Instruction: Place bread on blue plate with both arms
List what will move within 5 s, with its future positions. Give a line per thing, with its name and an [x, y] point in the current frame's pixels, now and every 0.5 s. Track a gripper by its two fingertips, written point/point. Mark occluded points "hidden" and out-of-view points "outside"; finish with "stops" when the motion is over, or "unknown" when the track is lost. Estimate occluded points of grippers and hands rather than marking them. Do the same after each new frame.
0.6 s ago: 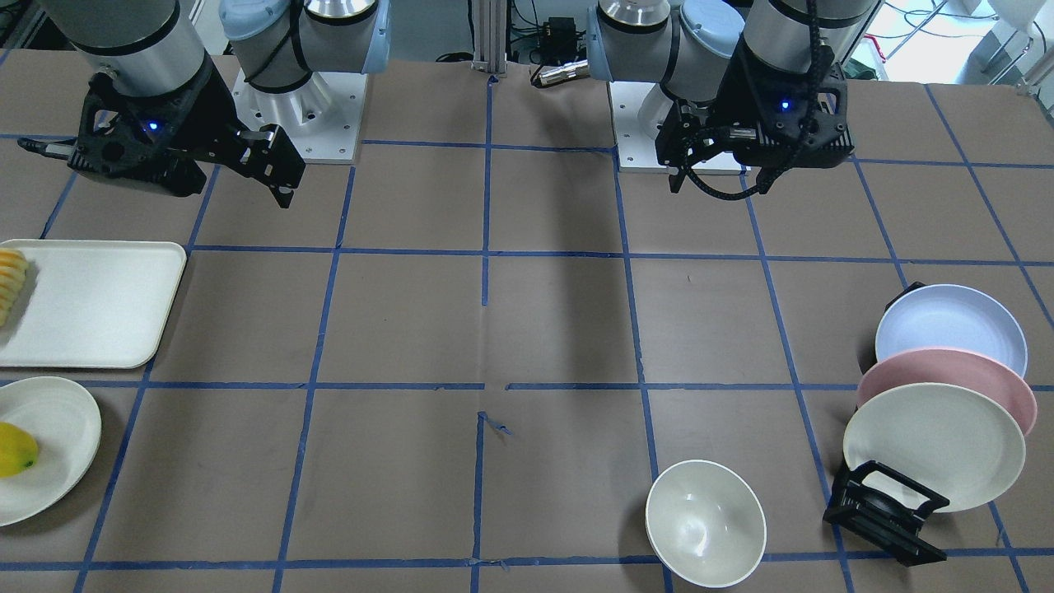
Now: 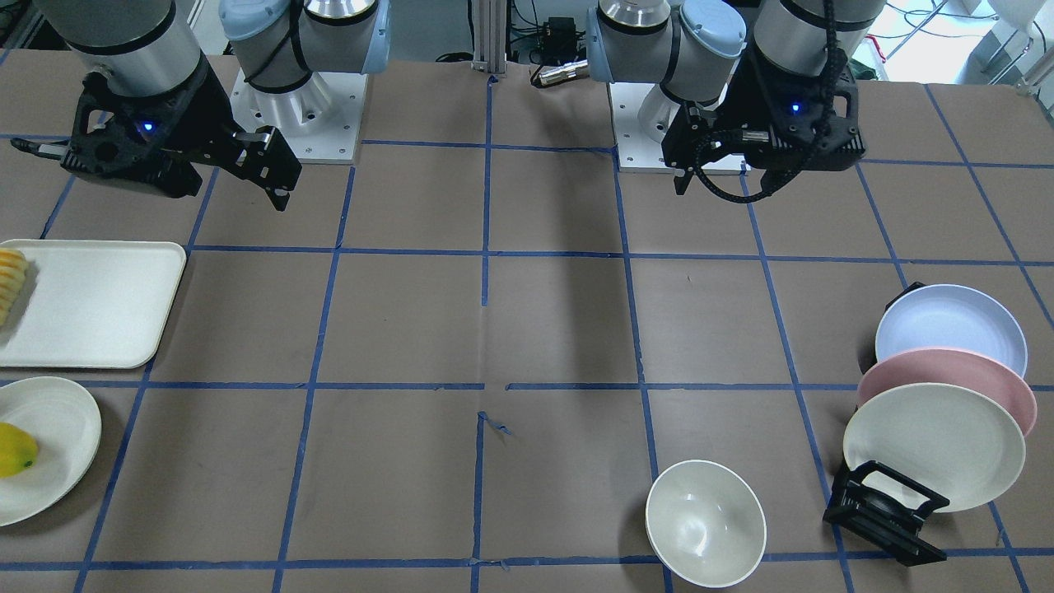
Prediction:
blue plate: [950, 338] [950, 338] [950, 338] [950, 338] [950, 338] [950, 338] [950, 338] [950, 338] [962, 329] [971, 312] [928, 243]
robot's left gripper: [762, 191]/[684, 190] [888, 208]/[827, 226] [1014, 223]/[972, 260] [1026, 250]/[993, 290] [1026, 267]/[997, 304] [1014, 279]/[988, 312] [1005, 291]/[982, 321] [991, 307]/[986, 313] [995, 309]/[995, 309] [1020, 278]/[1020, 278] [1030, 193]/[1030, 193]
robot's right gripper: [276, 207]/[196, 193] [169, 235]/[96, 209] [47, 250]/outside outside outside outside [1, 305]/outside [0, 302]/outside outside outside outside

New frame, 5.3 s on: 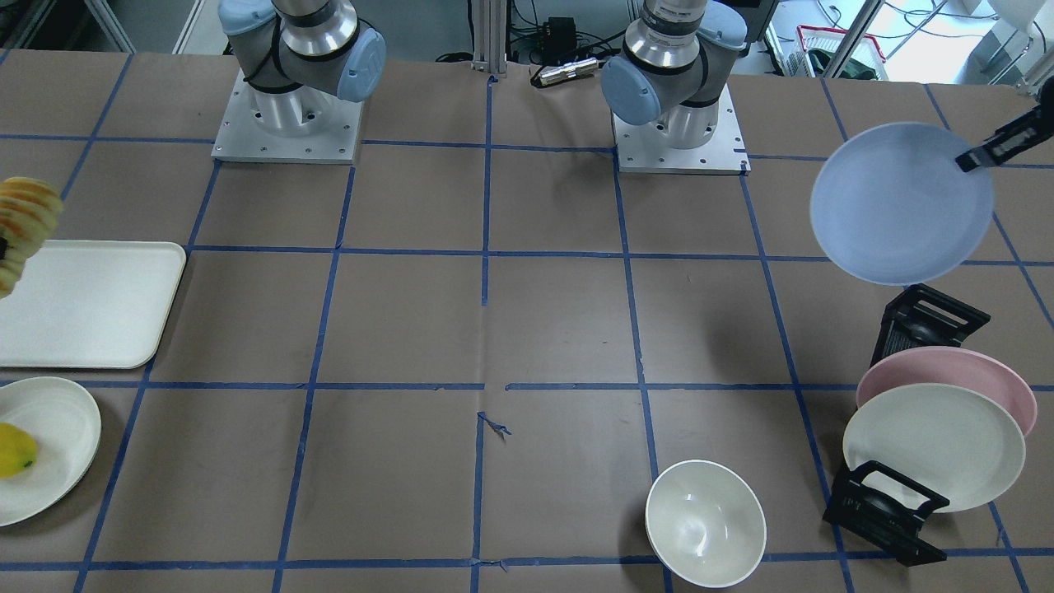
blue plate: [902, 203] [753, 259] [604, 316] [520, 346] [504, 350] [487, 354] [478, 356] stops
ridged yellow bread loaf: [16, 234] [151, 256] [285, 277] [371, 297] [409, 316] [448, 334] [471, 350] [473, 359] stops
robot's left gripper: [974, 166]/[974, 166] [803, 224]/[803, 224] [630, 302]/[630, 302] [568, 338]/[568, 338] [539, 342]/[539, 342] [586, 345]/[542, 346] [675, 295]/[610, 300] [756, 241]/[676, 245] [774, 244]/[696, 247] [773, 243]/[693, 237] [776, 241]/[696, 236]
robot's right gripper: outside [166, 263]/[158, 262] [296, 280]/[288, 278] [386, 306]/[379, 304] [442, 327]/[435, 325] [461, 341]/[455, 340] [477, 350]/[471, 350] [487, 354]/[481, 354] [506, 353]/[463, 351] [507, 351]/[446, 346] [425, 306]/[353, 305]

